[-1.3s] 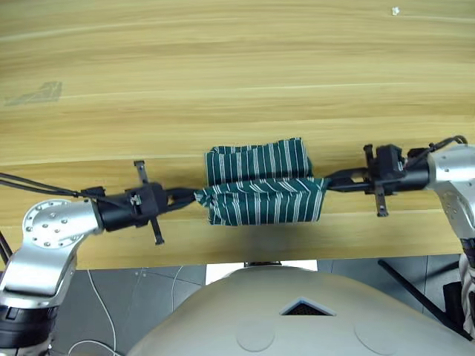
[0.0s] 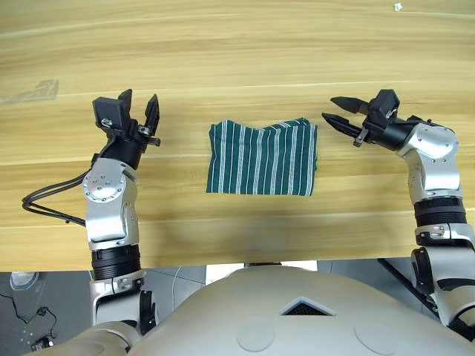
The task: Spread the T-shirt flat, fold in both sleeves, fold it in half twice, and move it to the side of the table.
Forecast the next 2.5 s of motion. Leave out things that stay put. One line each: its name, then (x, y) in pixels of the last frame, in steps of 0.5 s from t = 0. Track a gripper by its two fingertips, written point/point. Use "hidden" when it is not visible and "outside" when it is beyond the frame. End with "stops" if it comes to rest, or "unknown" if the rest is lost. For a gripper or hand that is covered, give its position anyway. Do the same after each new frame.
green striped T-shirt: (262, 158) (262, 158) (260, 153) (267, 130) (349, 126) (368, 126)
left gripper: (131, 89)/(156, 93) (125, 95)/(149, 96) (130, 100)/(153, 100) (136, 100)/(159, 101) (137, 104)/(161, 104) (147, 67)/(175, 68)
right gripper: (321, 113)/(330, 99) (275, 144)/(279, 129) (242, 154)/(244, 140) (252, 121)/(258, 110) (348, 108)/(360, 108) (386, 39)/(406, 39)

